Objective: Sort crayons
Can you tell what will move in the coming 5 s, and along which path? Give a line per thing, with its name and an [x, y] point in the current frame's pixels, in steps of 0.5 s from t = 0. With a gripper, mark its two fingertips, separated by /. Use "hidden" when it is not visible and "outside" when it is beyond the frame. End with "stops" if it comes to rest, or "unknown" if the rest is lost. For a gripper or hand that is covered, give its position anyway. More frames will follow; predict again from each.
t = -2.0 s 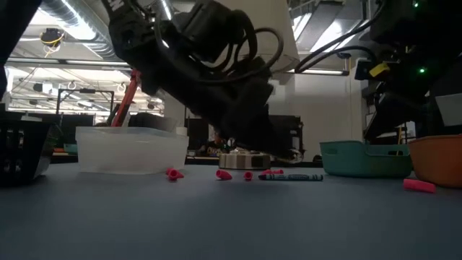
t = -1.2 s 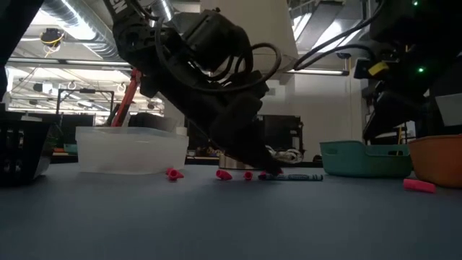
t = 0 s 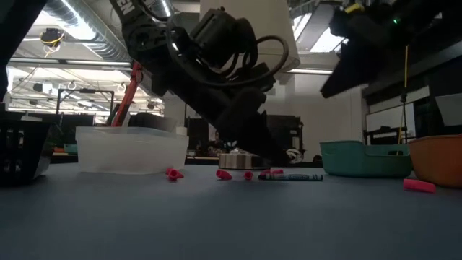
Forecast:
teal crayon: [291, 177] [291, 177] [291, 177] [296, 176] [326, 142] [343, 96] [347, 71] [349, 63] [350, 62] [352, 60] [383, 46]
robot's left gripper: [286, 160]/[289, 161] [285, 166]/[288, 167] [283, 181]/[286, 182] [286, 180]/[286, 180] [314, 147]/[314, 147] [335, 96]/[336, 95] [341, 72]/[341, 72] [342, 63]/[342, 62] [339, 67]/[340, 66] [336, 68]/[341, 64] [336, 42]/[344, 32]
robot's right gripper: [324, 92]/[326, 95] [312, 63]/[314, 70] [316, 61]/[317, 69] [332, 48]/[330, 57] [345, 40]/[340, 51] [360, 46]/[352, 58] [357, 50]/[350, 61] [359, 52]/[352, 62] [357, 57]/[356, 58] [356, 56]/[355, 57] [408, 29]/[406, 31]

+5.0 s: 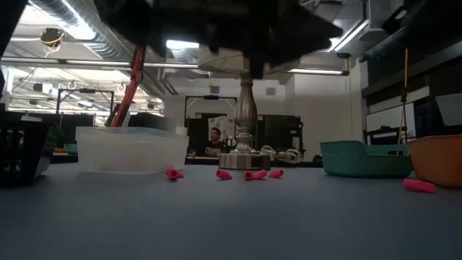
robot's left gripper: [336, 42]/[344, 32] outside outside [112, 28]/[106, 19] [109, 50]/[104, 44] [115, 47]/[109, 41] [121, 56]/[116, 51] [123, 59]/[118, 54] stops
robot's right gripper: [408, 29]/[406, 31] outside outside outside outside outside outside outside outside outside [391, 27]/[390, 28]

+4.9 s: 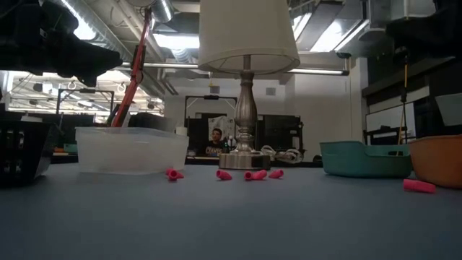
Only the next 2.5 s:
robot's right gripper: [394, 21]/[393, 22] [382, 42]/[381, 42] [381, 56]/[380, 56] stops

